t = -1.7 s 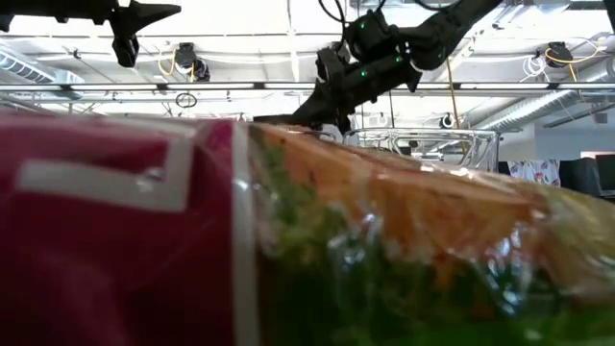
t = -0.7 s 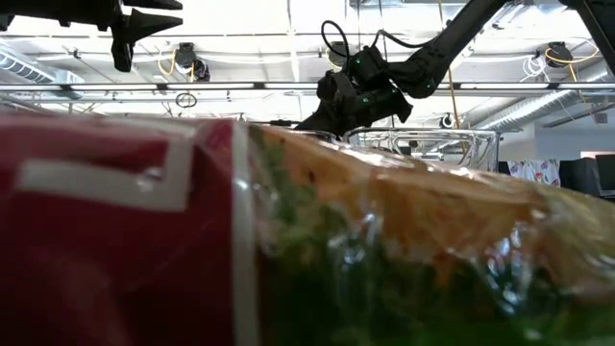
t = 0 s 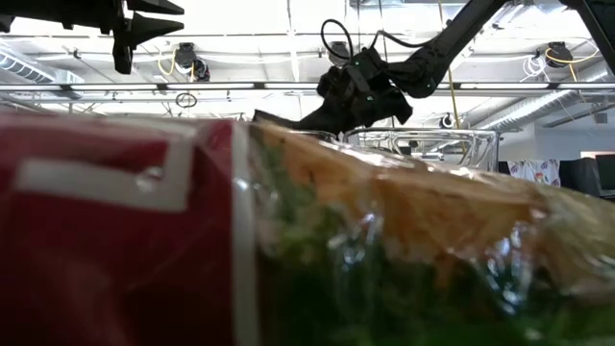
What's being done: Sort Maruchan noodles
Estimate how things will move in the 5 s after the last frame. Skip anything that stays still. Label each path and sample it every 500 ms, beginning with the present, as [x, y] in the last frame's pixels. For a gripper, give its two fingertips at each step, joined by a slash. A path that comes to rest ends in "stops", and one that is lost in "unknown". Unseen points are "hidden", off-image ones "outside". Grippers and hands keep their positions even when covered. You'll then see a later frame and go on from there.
robot's left gripper: [186, 24]/[186, 11] [186, 24]/[186, 11] [186, 24]/[186, 10] [186, 24]/[186, 10] [186, 24]/[186, 10] [186, 24]/[186, 10] [185, 11]/outside outside outside outside outside
robot's right gripper: [293, 127]/[293, 127] [292, 151]/[292, 151] [282, 136]/[282, 136] [282, 149]/[282, 149] [281, 146]/[281, 146] [281, 115]/[282, 119] [330, 21]/[327, 29] outside outside/[325, 32] [298, 75]/[292, 96] [285, 47]/[278, 71]

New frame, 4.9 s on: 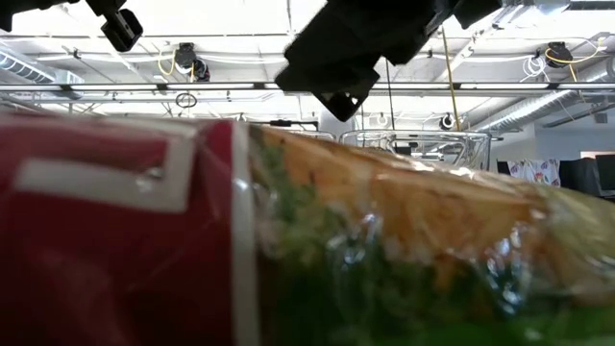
lime chili shrimp ramen packet: [279, 240] [282, 240] [285, 240] [283, 227] [277, 223] [239, 212] [221, 152] [289, 76] [302, 52] [303, 45] [315, 50]
robot's right gripper: [288, 45]/[281, 69] [246, 110]/[242, 131] [270, 181]/[265, 195] [273, 233]/[268, 242] [270, 228]/[270, 228] [248, 66]/[248, 66] [264, 20]/[264, 20] outside outside outside outside

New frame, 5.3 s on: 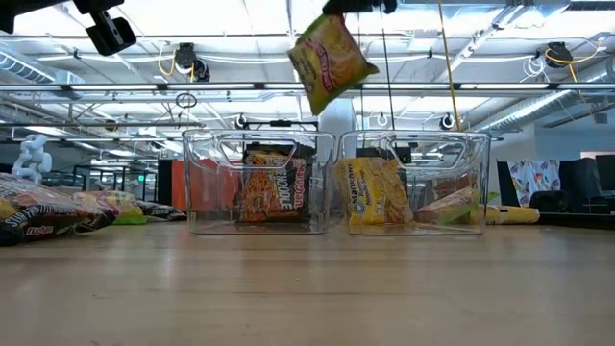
lime chili shrimp ramen packet: [332, 63] [341, 93] [339, 133] [347, 157] [358, 175] [370, 183] stops
robot's right gripper: [326, 11]/[326, 11] [332, 51]/[332, 51] [325, 94]/[325, 94] [318, 128]/[318, 128] [345, 135]/[345, 135] [359, 152]/[359, 152] [360, 158]/[360, 158] [360, 158]/[361, 158] [364, 145]/[373, 145] [371, 96]/[380, 96] [400, 15]/[405, 20]

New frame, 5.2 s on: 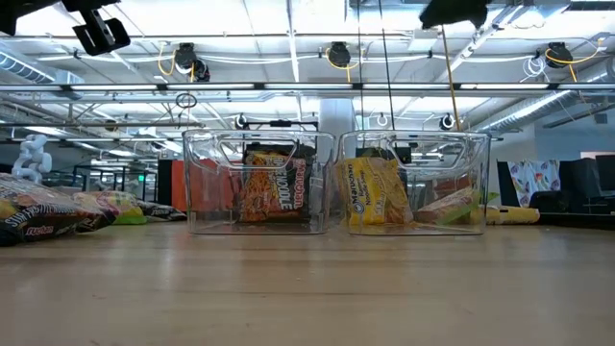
robot's right gripper: [421, 20]/[423, 27] [526, 43]/[520, 58] [608, 29]/[596, 50] [606, 36]/[591, 58] [601, 41]/[585, 62] [589, 50]/[574, 69] [578, 46]/[564, 65] [576, 45]/[562, 65] [573, 44]/[559, 63] [560, 39]/[546, 59] [553, 37]/[539, 57]

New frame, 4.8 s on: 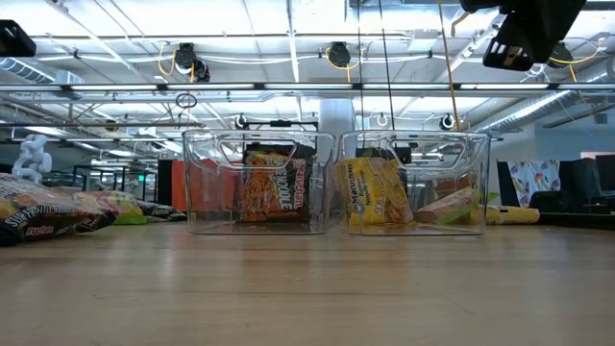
black fire noodle packet: [40, 211] [40, 211] [40, 211] [40, 211] [40, 211] [45, 210] [47, 210] [48, 212] [45, 195] [45, 169] [45, 183]
robot's left gripper: outside outside outside outside outside outside outside outside outside outside [48, 58]/[48, 58]
robot's right gripper: [554, 37]/[540, 57] [553, 37]/[539, 57] [553, 37]/[539, 57] [548, 41]/[535, 60] [548, 41]/[535, 61] [548, 41]/[535, 61] [548, 41]/[534, 60] [541, 38]/[528, 58] [531, 33]/[518, 53] [494, 15]/[487, 28] outside

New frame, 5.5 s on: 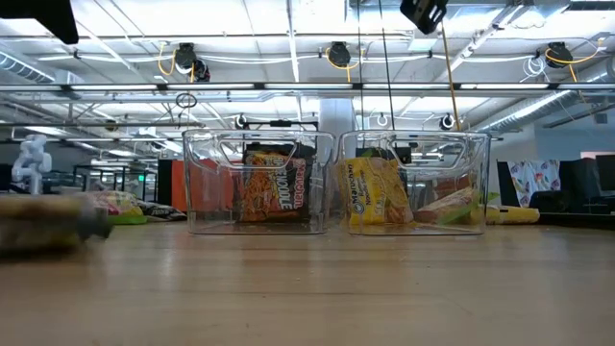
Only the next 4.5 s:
black fire noodle packet: [44, 223] [52, 228] [52, 228] [52, 228] [52, 228] [52, 228] [52, 228] [57, 231] [62, 234] [63, 235]
robot's left gripper: [72, 43]/[72, 43] [64, 44]/[64, 44] [40, 49]/[40, 49] outside [2, 37]/[2, 36] outside [11, 194]/[11, 194] [50, 191]/[50, 191] [57, 183]/[57, 183] [112, 96]/[112, 96]
robot's right gripper: outside outside/[366, 9] outside outside outside outside outside outside outside outside/[279, 0]

